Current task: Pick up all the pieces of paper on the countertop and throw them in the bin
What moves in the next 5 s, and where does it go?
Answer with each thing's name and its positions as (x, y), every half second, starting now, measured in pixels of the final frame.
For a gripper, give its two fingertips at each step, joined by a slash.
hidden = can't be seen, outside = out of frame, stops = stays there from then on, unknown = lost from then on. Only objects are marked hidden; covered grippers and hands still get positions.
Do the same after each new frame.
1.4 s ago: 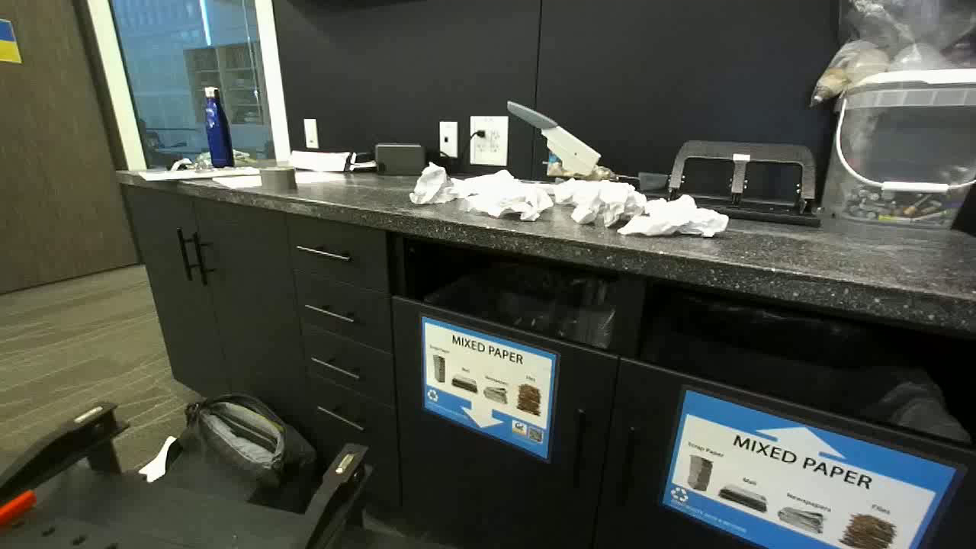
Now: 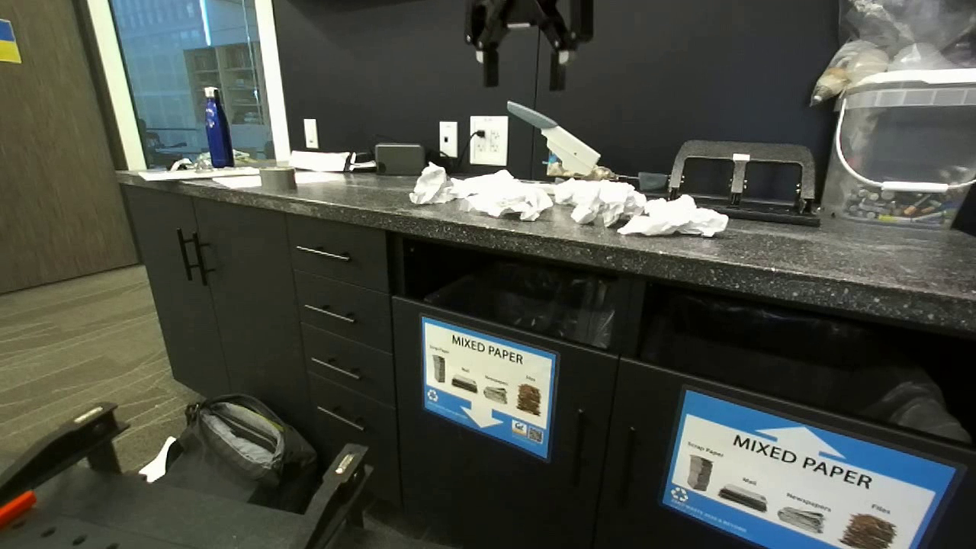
crumpled white paper: (673, 218) (673, 218) (673, 218) (673, 218) (673, 219) (674, 218) (664, 217) (631, 222) (556, 245) (484, 309) (460, 356)
gripper: (559, 90)/(497, 88) (630, 147)/(585, 137) (691, 181)/(659, 168) (688, 199)/(661, 190) (686, 212)/(661, 203) (679, 234)/(659, 225) (666, 235)/(660, 233) (632, 243)/(627, 242) (560, 263)/(553, 262) (489, 327)/(479, 325) (470, 374)/(461, 374)

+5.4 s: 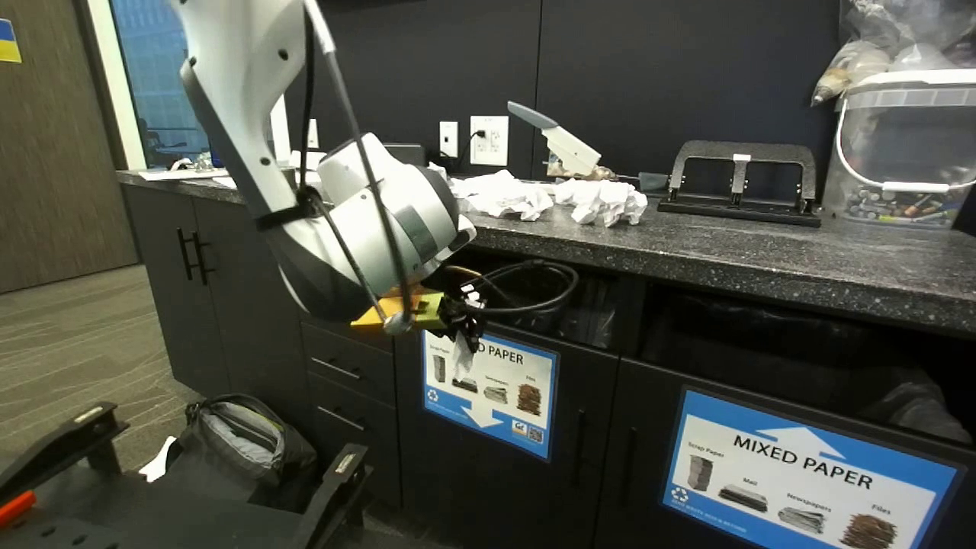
crumpled white paper: (467, 335) (472, 319) (475, 309) (476, 309) (476, 307) (469, 319) (449, 331) (442, 310) (438, 294) (443, 292) (457, 293)
gripper: (473, 348)/(466, 348) (481, 335)/(475, 335) (487, 316)/(480, 316) (486, 315)/(480, 316) (486, 315)/(480, 316) (484, 323)/(478, 324) (459, 346)/(452, 348) (449, 314)/(442, 315) (444, 301)/(437, 303) (451, 308)/(445, 309) (468, 299)/(462, 300)

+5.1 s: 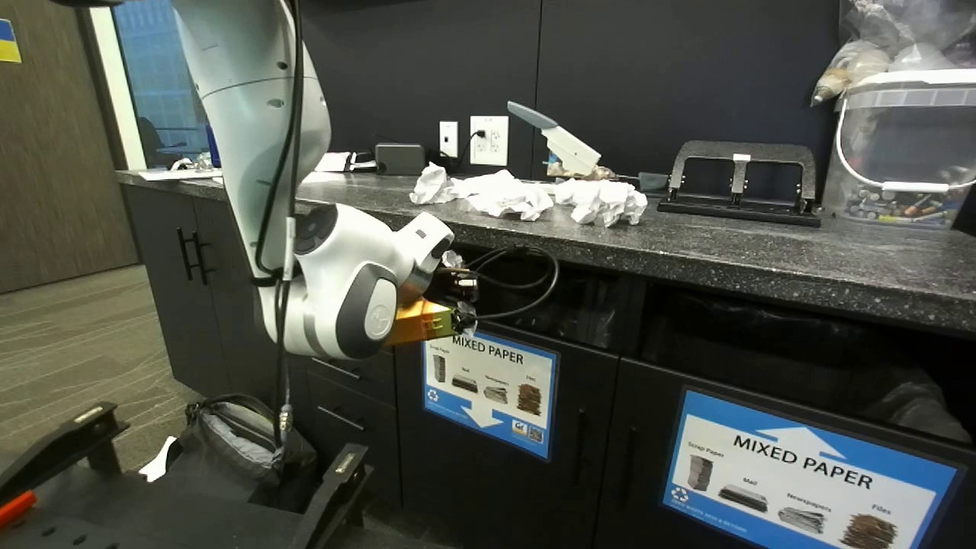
crumpled white paper: (461, 293) (473, 292) (494, 301) (506, 308) hidden hidden hidden hidden hidden hidden hidden
gripper: (471, 300)/(465, 301) (481, 297)/(476, 298) (503, 292)/(483, 298) (511, 284)/(473, 295) (499, 282)/(459, 294) (488, 257)/(443, 274) (506, 260)/(451, 267) (506, 183)/(455, 190) (528, 118)/(483, 124) (607, 146)/(563, 151) (626, 168)/(582, 169)

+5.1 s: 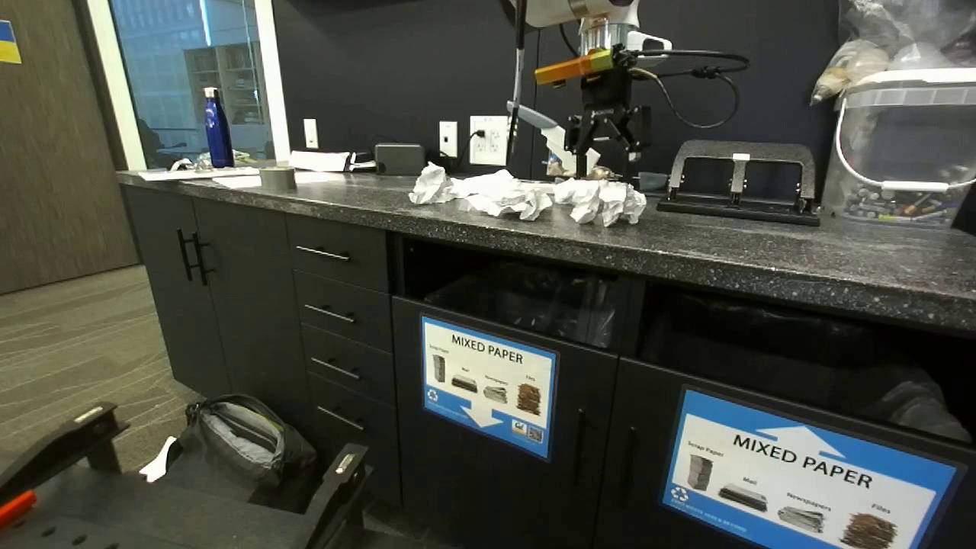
crumpled white paper: (608, 203) (618, 203) (622, 203) (606, 203) (568, 208) (528, 228) (432, 286) (361, 336) (378, 342) (412, 331) hidden
gripper: (629, 177)/(586, 177) (649, 209)/(604, 206) (634, 223)/(612, 221) (608, 225)/(602, 225) (572, 234)/(563, 233) (531, 255)/(523, 254) (434, 312)/(427, 310) (348, 364)/(339, 362) (391, 352)/(382, 352) (433, 332)/(425, 331) (472, 318)/(464, 317)

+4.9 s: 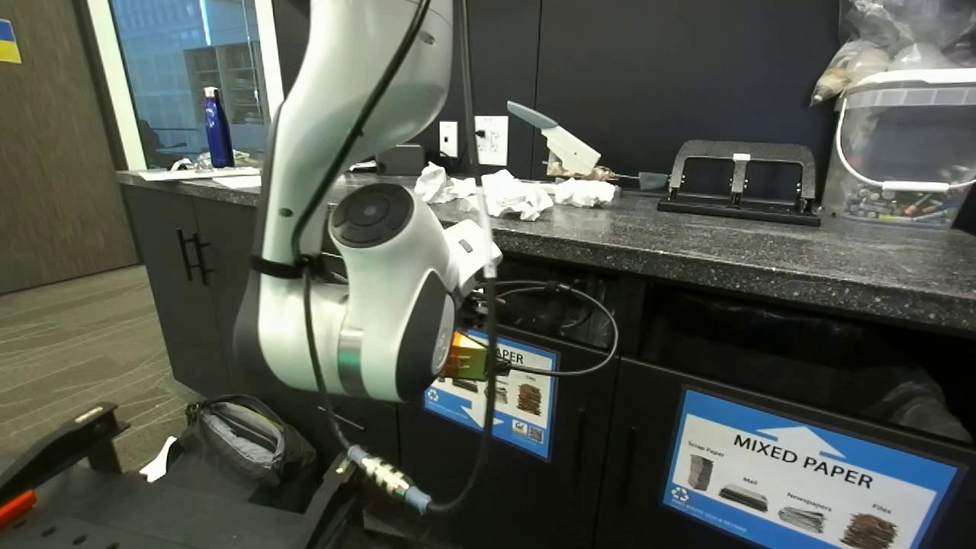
gripper: (463, 324)/(456, 324) (487, 306)/(480, 306) (494, 296)/(487, 296) (500, 293)/(482, 292) (522, 287)/(481, 284) (535, 287)/(495, 281) (500, 279)/(459, 276) (514, 284)/(473, 279) (482, 293)/(443, 285) (454, 273)/(413, 265) (490, 196)/(445, 194)

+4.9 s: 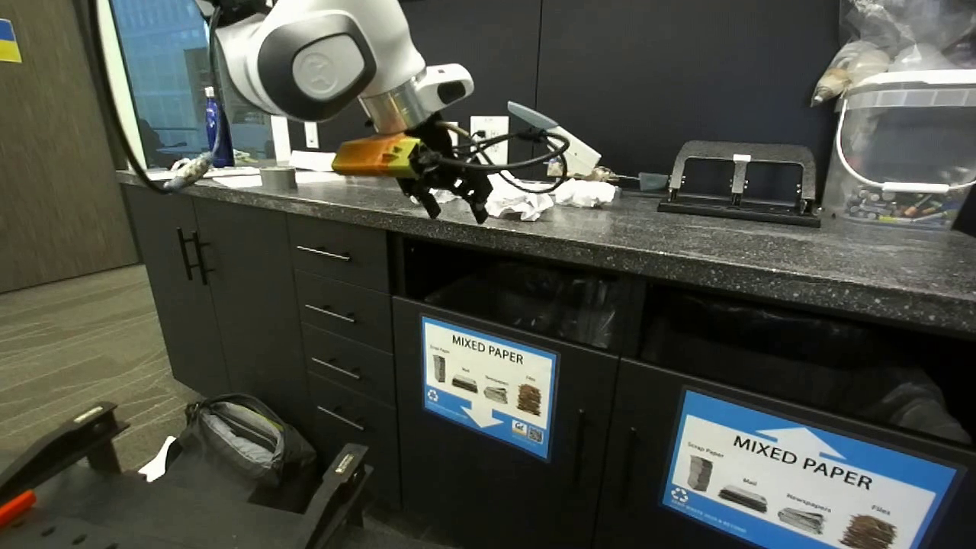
crumpled white paper: (509, 201) (509, 201) (509, 201) (509, 203) (510, 204) (510, 203) (491, 205) (453, 225) (423, 253) (416, 280) (434, 305)
gripper: (481, 218)/(437, 214) (503, 140)/(458, 139) (504, 159)/(467, 149) (529, 195)/(498, 185) (528, 213)/(501, 207) (525, 210)/(515, 210) (503, 214)/(495, 214) (458, 226)/(448, 226) (437, 255)/(427, 255) (419, 276)/(407, 276) (438, 292)/(427, 294)

